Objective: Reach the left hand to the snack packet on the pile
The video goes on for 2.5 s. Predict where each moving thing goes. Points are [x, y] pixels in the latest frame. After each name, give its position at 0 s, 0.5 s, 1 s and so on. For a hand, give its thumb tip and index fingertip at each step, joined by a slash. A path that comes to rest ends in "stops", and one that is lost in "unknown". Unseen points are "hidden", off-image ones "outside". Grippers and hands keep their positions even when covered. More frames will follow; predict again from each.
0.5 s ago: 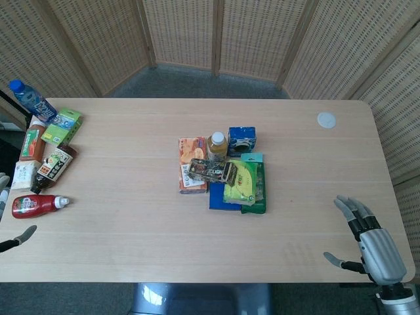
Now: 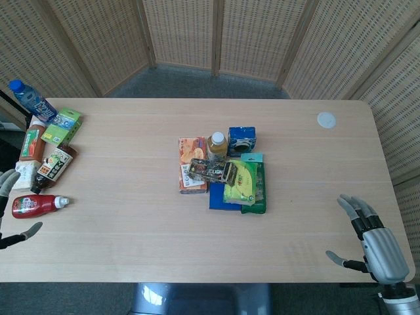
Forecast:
dark snack packet: [212, 171] [212, 171] [212, 171] [212, 171] [212, 171] [202, 175]
left robot hand: [41, 224]/[19, 173] [122, 198]/[132, 150] [181, 196]/[205, 157] [199, 190]/[223, 152] [210, 188]/[233, 154] [203, 185]/[218, 164]
right robot hand: [327, 252]/[338, 199] [325, 247]/[337, 194] [329, 245]/[343, 192] [331, 245]/[345, 191] [333, 243]/[348, 189] [334, 244]/[349, 190]

